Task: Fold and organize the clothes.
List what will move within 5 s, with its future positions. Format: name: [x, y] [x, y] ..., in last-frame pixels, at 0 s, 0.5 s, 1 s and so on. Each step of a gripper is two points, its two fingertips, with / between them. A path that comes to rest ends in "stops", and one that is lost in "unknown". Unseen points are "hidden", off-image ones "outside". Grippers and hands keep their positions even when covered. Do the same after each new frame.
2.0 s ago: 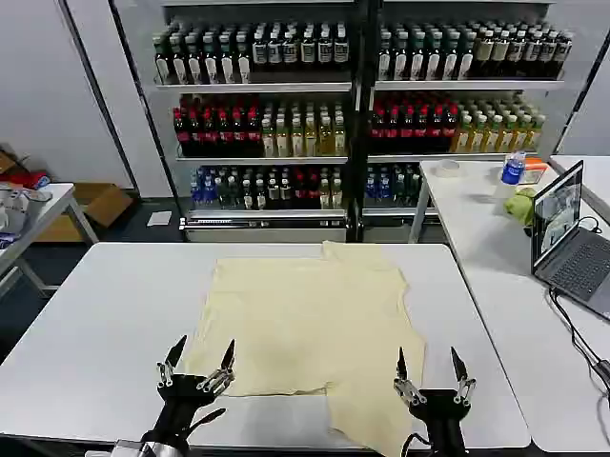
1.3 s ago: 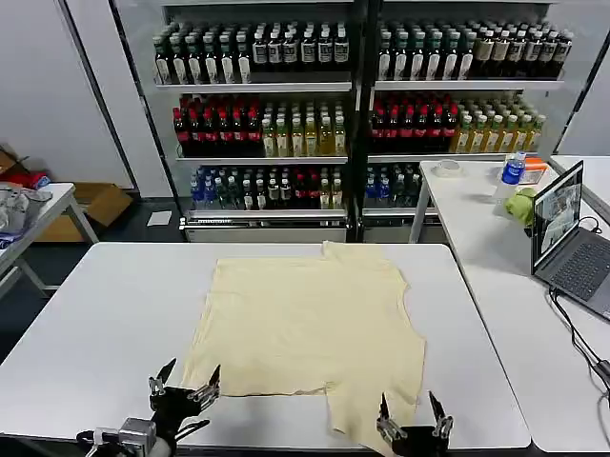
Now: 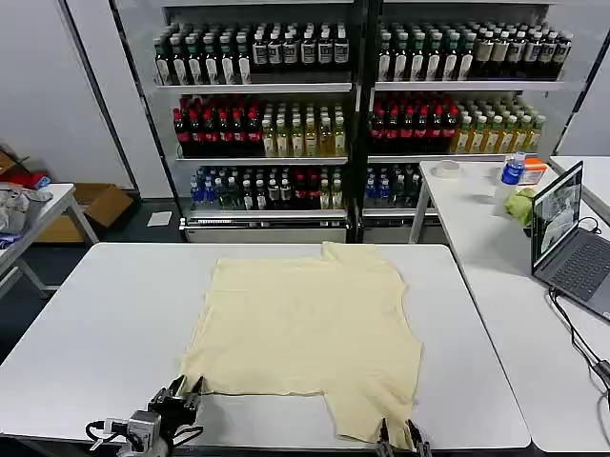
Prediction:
pale yellow T-shirt: [313, 333] [312, 335] [312, 334] [313, 334] [313, 330] [312, 324] stops
robot's left gripper: [194, 385]/[195, 385] [193, 382]/[194, 382] [188, 374]/[189, 374] [182, 370]/[183, 370] [186, 365]/[187, 366] [192, 352]/[193, 352] [199, 340]/[199, 340] [185, 337]/[218, 343] [179, 343]/[214, 348] [182, 375]/[218, 380] [202, 386]/[207, 387]
robot's right gripper: [393, 424]/[393, 424] [395, 417]/[395, 417] [406, 405]/[406, 405] [417, 393]/[417, 393] [423, 366]/[423, 366] [412, 343]/[412, 343] [403, 324]/[403, 324] [382, 327]/[415, 321] [395, 334]/[431, 329] [400, 341]/[437, 337] [401, 343]/[438, 339]

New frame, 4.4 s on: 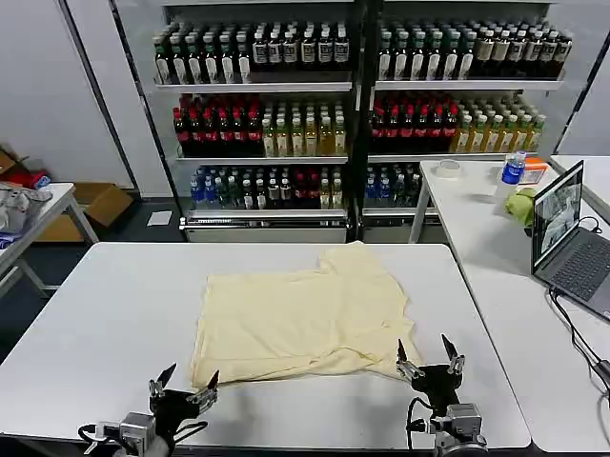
robot's left gripper: [182, 369]/[218, 375] [201, 385]/[208, 386] [201, 389]/[206, 390] [200, 383]/[205, 383] [201, 372]/[206, 372] [204, 349]/[208, 350] [186, 324]/[217, 327] [177, 344]/[211, 347] [182, 362]/[216, 365] [201, 371]/[202, 372] [203, 376]/[203, 376]
robot's right gripper: [400, 340]/[436, 336] [400, 344]/[437, 339] [401, 344]/[438, 339] [402, 345]/[439, 341] [403, 346]/[441, 342] [405, 347]/[444, 342] [406, 350]/[444, 345] [402, 357]/[438, 355] [403, 364]/[438, 364] [405, 363]/[428, 363] [411, 365]/[411, 365]

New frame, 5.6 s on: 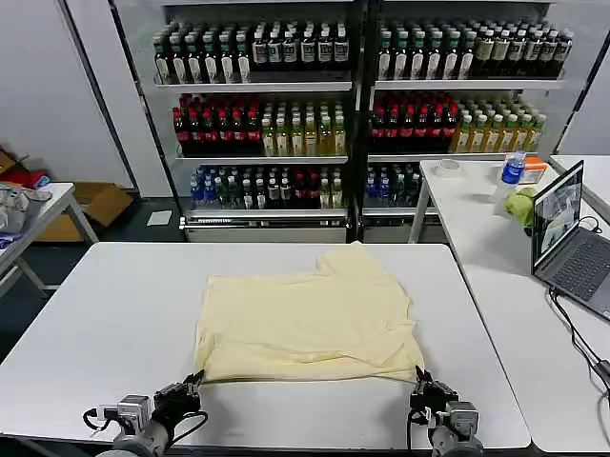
pale yellow T-shirt: [312, 322] [315, 332] [319, 344] [319, 357] stops
robot's left gripper: [203, 374]/[203, 374] [202, 374]/[202, 374] [193, 391]/[194, 391] [166, 394]/[203, 399] [159, 372]/[196, 376] [172, 335]/[206, 338] [198, 302]/[228, 306] [212, 292]/[240, 296] [212, 294]/[240, 298] [225, 304]/[226, 304] [225, 309]/[226, 309]
robot's right gripper: [417, 365]/[417, 365] [427, 371]/[427, 371] [435, 397]/[435, 397] [421, 406]/[462, 399] [427, 369]/[469, 364] [402, 319]/[438, 317] [379, 286]/[409, 285] [369, 273]/[397, 274] [364, 263]/[390, 264] [374, 267]/[374, 267] [370, 269]/[370, 269]

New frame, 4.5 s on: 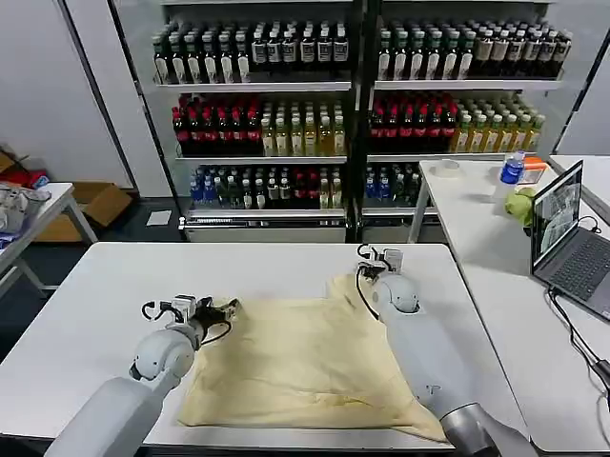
pale yellow T-shirt: [316, 359] [315, 359] [314, 359] [315, 359] [316, 359] [317, 370] [319, 381] stops
robot's left gripper: [225, 304]/[226, 304] [225, 309]/[226, 309] [228, 304]/[229, 304] [226, 299]/[227, 299] [216, 301]/[217, 301] [219, 319]/[220, 319] [221, 340]/[222, 340] [223, 355]/[224, 356] [204, 356]/[235, 362] [188, 351]/[221, 354] [184, 368]/[218, 365]
robot's right gripper: [374, 267]/[374, 267] [370, 269]/[370, 269] [371, 253]/[371, 253] [379, 242]/[379, 242] [396, 253]/[396, 253] [411, 285]/[411, 285] [422, 314]/[422, 314] [415, 334]/[424, 334] [396, 341]/[431, 341] [403, 343]/[440, 343] [405, 344]/[443, 344]

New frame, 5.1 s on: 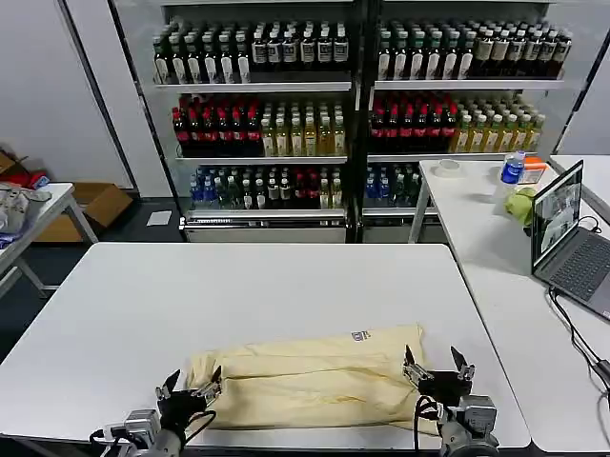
pale yellow T-shirt: [316, 382] [312, 381] [307, 380] [282, 376] [217, 365] [230, 365] [248, 369] stops
robot's left gripper: [185, 372]/[220, 369] [204, 379]/[205, 379] [209, 383]/[210, 383] [174, 362]/[174, 362] [98, 327]/[99, 327] [160, 316]/[160, 316] [225, 325]/[226, 325] [258, 342]/[281, 329] [279, 346]/[302, 335] [231, 340]/[256, 329] [188, 343]/[214, 333]
robot's right gripper: [406, 344]/[444, 344] [406, 343]/[443, 343] [405, 343]/[443, 343] [400, 337]/[438, 337] [400, 333]/[438, 333] [401, 335]/[439, 335] [399, 335]/[437, 334] stops

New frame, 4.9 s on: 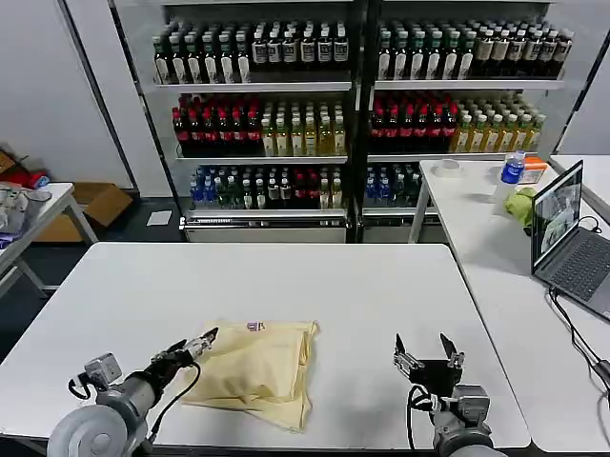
pale yellow T-shirt: [250, 370] [250, 370] [250, 370] [250, 370] [251, 370] [207, 352] [163, 333] [143, 326] [206, 335] [247, 341] [260, 344]
robot's left gripper: [192, 341]/[218, 331] [188, 354]/[213, 343] [211, 350]/[218, 346] [219, 355]/[219, 354] [218, 346]/[219, 345] [180, 319]/[181, 319] [73, 269]/[74, 268] [141, 295]/[142, 295] [237, 318]/[238, 318] [277, 322]/[306, 323] [293, 300]/[321, 297]
robot's right gripper: [396, 333]/[433, 332] [397, 333]/[434, 332] [398, 334]/[435, 334] [396, 335]/[433, 335] [397, 337]/[435, 337] [395, 336]/[433, 335] [389, 332]/[426, 331] [390, 334]/[428, 333] [394, 335]/[431, 335] [389, 330]/[426, 329] [369, 325]/[404, 324]

